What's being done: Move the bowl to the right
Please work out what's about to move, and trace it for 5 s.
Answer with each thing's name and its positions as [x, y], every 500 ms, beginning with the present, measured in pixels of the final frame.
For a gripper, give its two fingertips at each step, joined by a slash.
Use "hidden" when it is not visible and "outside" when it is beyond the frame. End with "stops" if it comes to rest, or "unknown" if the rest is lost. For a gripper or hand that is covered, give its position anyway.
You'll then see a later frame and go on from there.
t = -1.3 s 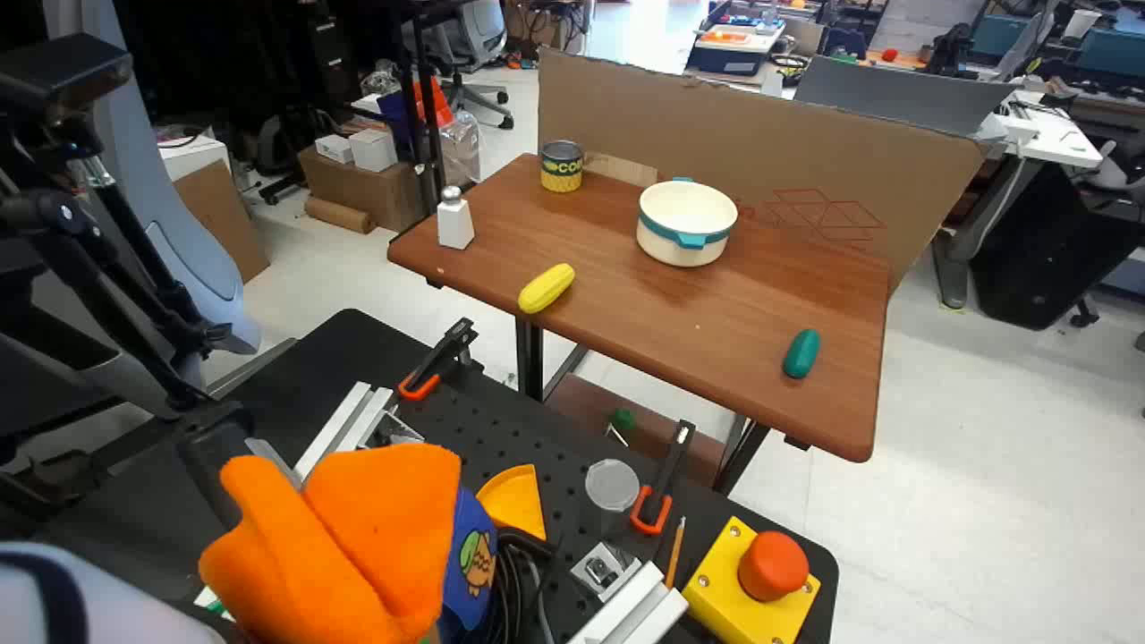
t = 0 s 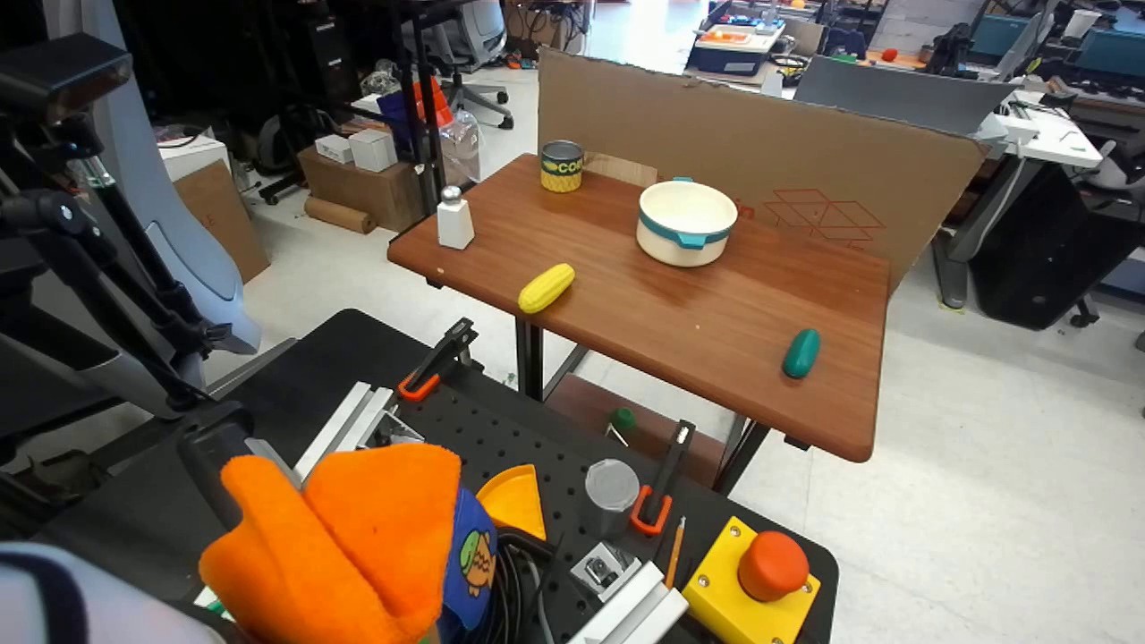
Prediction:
cream bowl with teal rim: [687, 224] [687, 224] [687, 224] [687, 224] [687, 224] [687, 224] [684, 222] [672, 215] [661, 208] [682, 206] [767, 211]
black robot gripper: outside outside outside outside outside [648, 127]/[701, 141] [645, 171]/[691, 183] [636, 177]/[668, 185] [627, 182]/[644, 187] [648, 186]/[655, 188] [729, 187]/[736, 189]

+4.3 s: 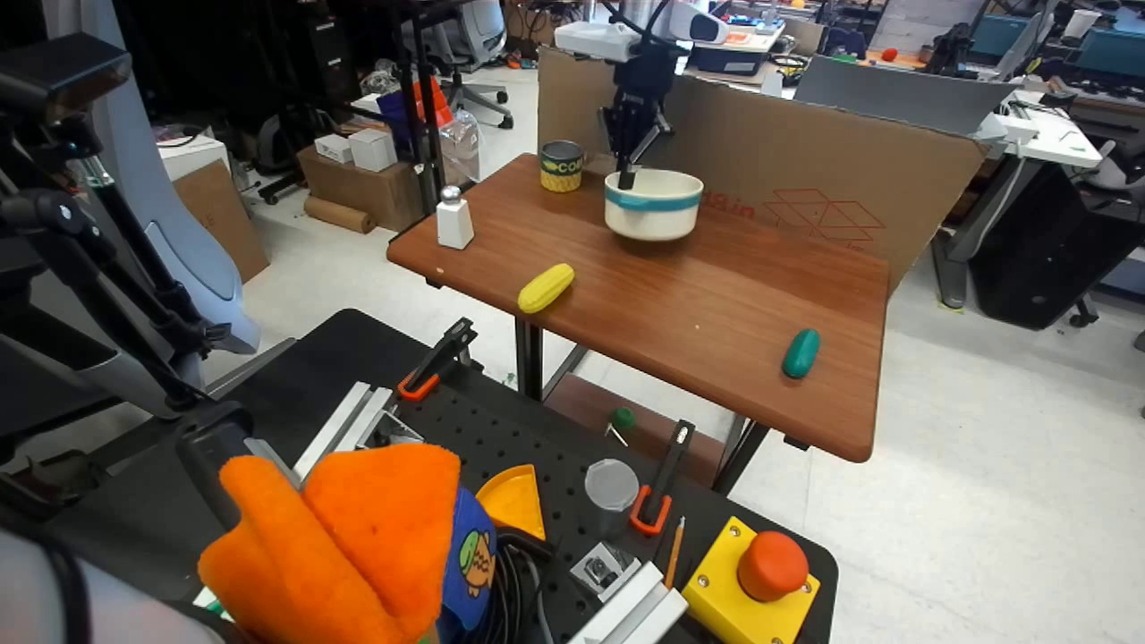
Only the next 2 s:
cream bowl with teal rim: [653, 204] [739, 209] [824, 214] [833, 236] [830, 261]
black robot gripper: [621, 186]/[628, 188] [702, 187]/[709, 189] [783, 188]/[791, 189] [795, 209]/[802, 210] [796, 233]/[803, 234]

